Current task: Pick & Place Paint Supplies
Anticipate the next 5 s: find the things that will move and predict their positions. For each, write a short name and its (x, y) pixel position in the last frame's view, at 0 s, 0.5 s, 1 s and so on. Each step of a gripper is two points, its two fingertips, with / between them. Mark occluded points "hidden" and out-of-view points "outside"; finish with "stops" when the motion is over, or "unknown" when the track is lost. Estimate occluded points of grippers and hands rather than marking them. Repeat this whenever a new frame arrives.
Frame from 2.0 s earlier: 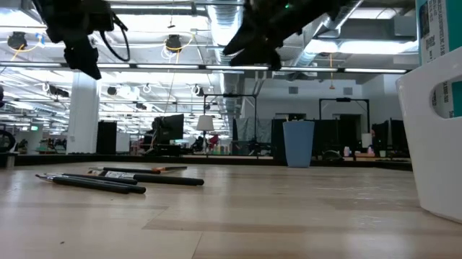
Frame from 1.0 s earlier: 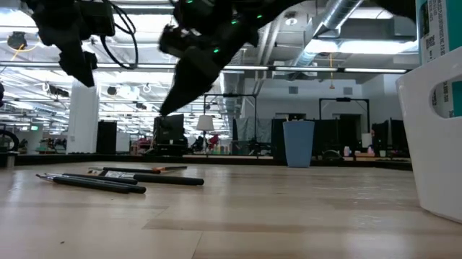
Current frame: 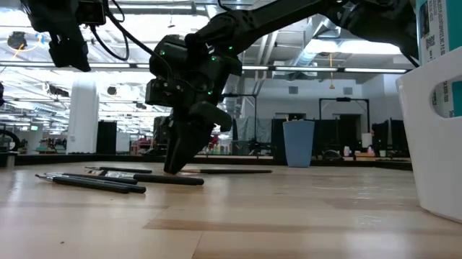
paintbrush with orange bristles: (219, 171) (222, 172) (224, 172) (227, 149) (229, 93) (232, 37) (268, 41) (297, 68) (300, 106) (296, 139) (298, 139)
robot's left gripper: (88, 70)/(83, 45) (93, 72)/(90, 48) (96, 70)/(92, 47) (97, 70)/(94, 47) (98, 70)/(95, 47) (104, 70)/(102, 49) (111, 68)/(110, 48) (121, 63)/(123, 44) (128, 57)/(131, 38) (129, 56)/(132, 37) (109, 97)/(111, 79)
robot's right gripper: (176, 179)/(172, 177) (188, 183)/(187, 182) (199, 187)/(197, 185) (201, 188)/(201, 187) (181, 127)/(181, 127) (204, 38)/(204, 38) (262, 18)/(262, 18) (297, 52)/(297, 52) (298, 77)/(298, 77) (295, 84)/(299, 86) (285, 73)/(292, 77)

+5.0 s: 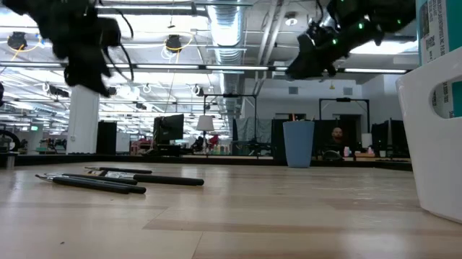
slim black paintbrush: (118, 170) (118, 170) (118, 170) (136, 160) (179, 135) (222, 109) (248, 90) (257, 80) stops
robot's left gripper: (109, 97)/(111, 79) (99, 143)/(99, 140) (86, 169)/(87, 172) (95, 173)/(95, 173) (133, 150)/(133, 150) (187, 114)/(187, 114) (223, 94)/(223, 94) (226, 88)/(226, 88) stops
robot's right gripper: (285, 73)/(292, 77) (268, 86)/(272, 90) (263, 90)/(267, 94) (261, 87)/(264, 91) (253, 75)/(256, 79) (238, 49)/(239, 54) (243, 53)/(240, 60) (240, 81)/(235, 85) (239, 91)/(235, 93) stops

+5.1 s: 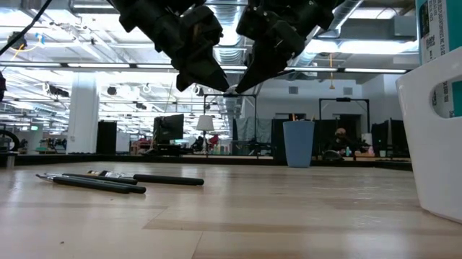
robot's left gripper: (227, 89)/(227, 89) (220, 44)/(225, 36) outside outside outside outside outside outside outside outside outside
robot's right gripper: (237, 92)/(237, 92) (247, 46)/(247, 46) outside outside outside outside outside outside outside outside outside

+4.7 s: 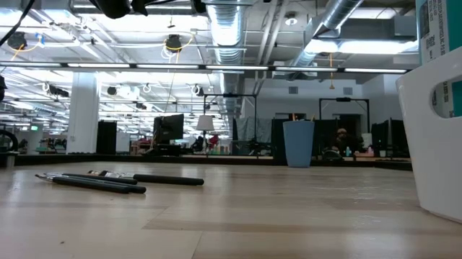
slim black paintbrush: hidden hidden hidden (287, 98) (295, 127) (299, 140) stops
black paintbrush with silver ferrule: (124, 175) (124, 175) (124, 175) (124, 175) (124, 175) (124, 175) (124, 175) (124, 175) (128, 175) (171, 174) (205, 174)
thin orange-tipped paintbrush: (126, 176) (126, 176) (126, 176) (126, 176) (126, 176) (126, 176) (126, 176) (126, 176) (128, 176) (154, 175) (187, 174)
robot's left gripper: outside outside (265, 30)/(265, 30) (279, 74)/(279, 74) (280, 85)/(282, 84) (272, 61)/(278, 54) (165, 54)/(156, 39) (127, 141)/(113, 135) (115, 178)/(97, 179) (163, 155)/(159, 157) (183, 97)/(184, 89)
robot's right gripper: outside outside outside outside outside outside outside outside/(264, 7) outside/(264, 6) outside/(263, 5) (237, 50)/(242, 56)

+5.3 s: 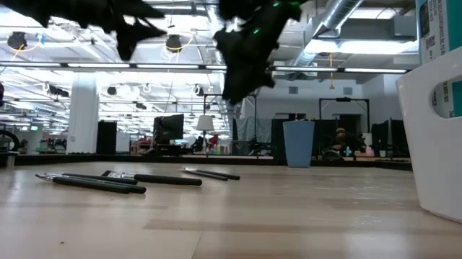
black paintbrush with silver ferrule: (212, 173) (214, 173) (214, 173) (228, 171) (228, 171) (228, 171) (228, 171) (233, 171) (248, 170) (210, 168) (188, 168)
thin orange-tipped paintbrush: (203, 174) (209, 174) (209, 174) (211, 173) (217, 173) stops
robot's left gripper: (168, 33)/(166, 19) outside outside outside outside outside outside outside outside outside (148, 22)/(145, 11)
robot's right gripper: (224, 101)/(230, 105) (194, 144)/(208, 147) (198, 168)/(210, 169) (197, 169)/(209, 170) (198, 143)/(211, 145) (204, 166)/(214, 166) (202, 175)/(212, 174) (211, 180)/(217, 179) (225, 167)/(225, 167) (211, 91)/(211, 91) (238, 96)/(238, 96)

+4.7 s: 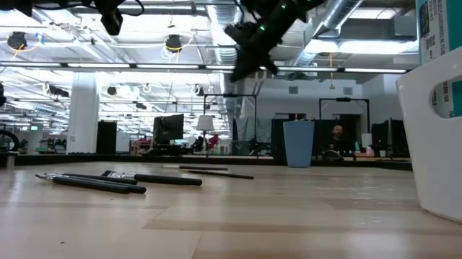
black paintbrush with silver ferrule: (195, 168) (184, 169) (184, 169) (185, 169) (186, 169) (188, 169) (189, 169) (189, 169) (190, 165) (189, 157) (189, 150)
robot's left gripper: outside (153, 67)/(153, 60) (164, 136)/(160, 135) (163, 160)/(160, 162) (157, 177)/(150, 178) (152, 178)/(152, 178) (175, 127)/(175, 127) (171, 147)/(169, 146) (166, 165)/(163, 165) (162, 177)/(161, 177) (181, 151)/(181, 151)
robot's right gripper: (230, 83)/(230, 83) (241, 85)/(242, 85) (248, 74)/(251, 76) (257, 77)/(260, 79) (258, 77)/(260, 79) (257, 76)/(260, 78) (257, 76)/(260, 78) (257, 76)/(260, 78) (257, 76)/(260, 78) (257, 76)/(260, 78) (255, 62)/(258, 65)

